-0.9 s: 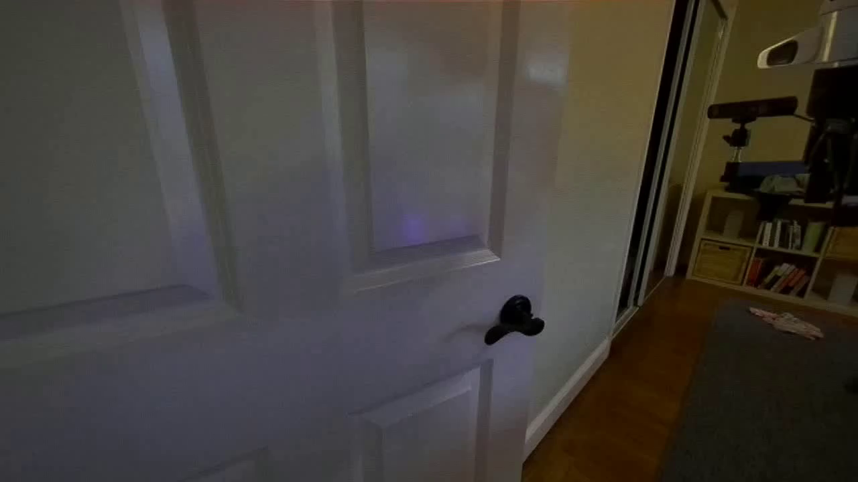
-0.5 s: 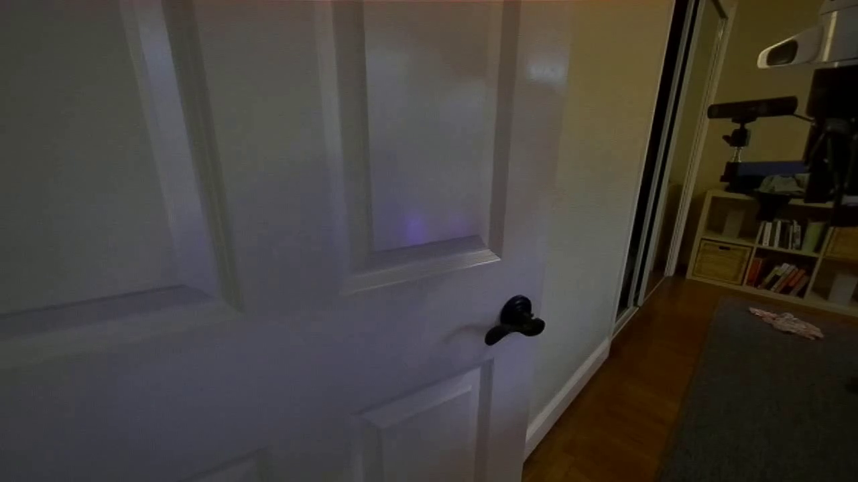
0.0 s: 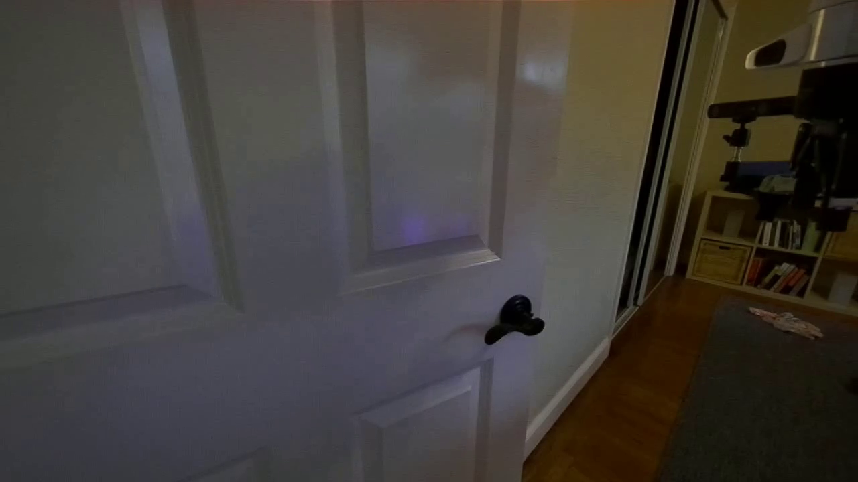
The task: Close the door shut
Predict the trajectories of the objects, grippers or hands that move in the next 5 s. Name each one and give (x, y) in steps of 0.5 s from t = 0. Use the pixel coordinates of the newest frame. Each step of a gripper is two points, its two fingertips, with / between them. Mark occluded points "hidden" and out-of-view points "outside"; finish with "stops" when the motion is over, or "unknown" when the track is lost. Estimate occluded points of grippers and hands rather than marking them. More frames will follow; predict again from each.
white paneled door: (276, 238) (276, 238) (276, 238) (276, 238) (276, 238) (276, 238) (276, 238) (268, 238) (257, 238) (245, 238) (237, 238)
gripper: (801, 209)/(829, 229) (713, 223)/(715, 238) (661, 224)/(647, 237) (660, 226)/(645, 238) (614, 236)/(575, 238) (546, 226)/(522, 221) (526, 208)/(525, 207) (512, 203)/(510, 202) (484, 198)/(482, 197) (457, 194)/(455, 193) (424, 193)/(422, 192)

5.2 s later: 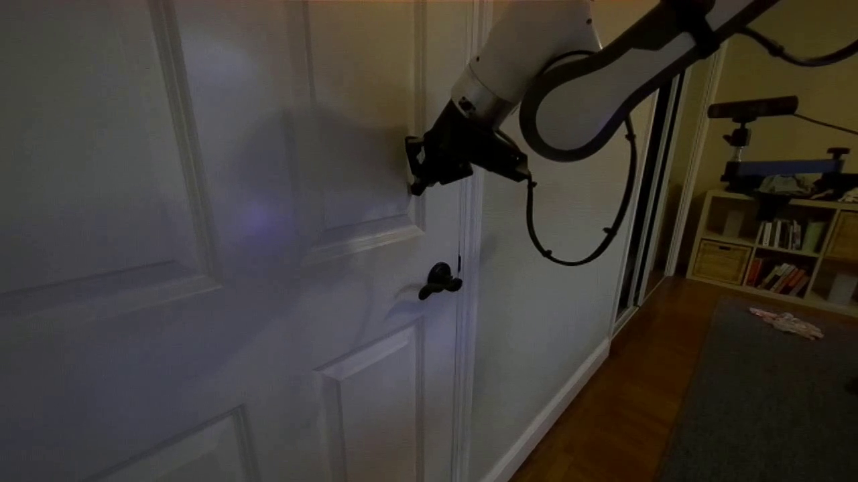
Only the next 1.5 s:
gripper: (415, 192)/(414, 192) (411, 192)/(409, 191) (426, 221)/(414, 218) (522, 254)/(487, 256)

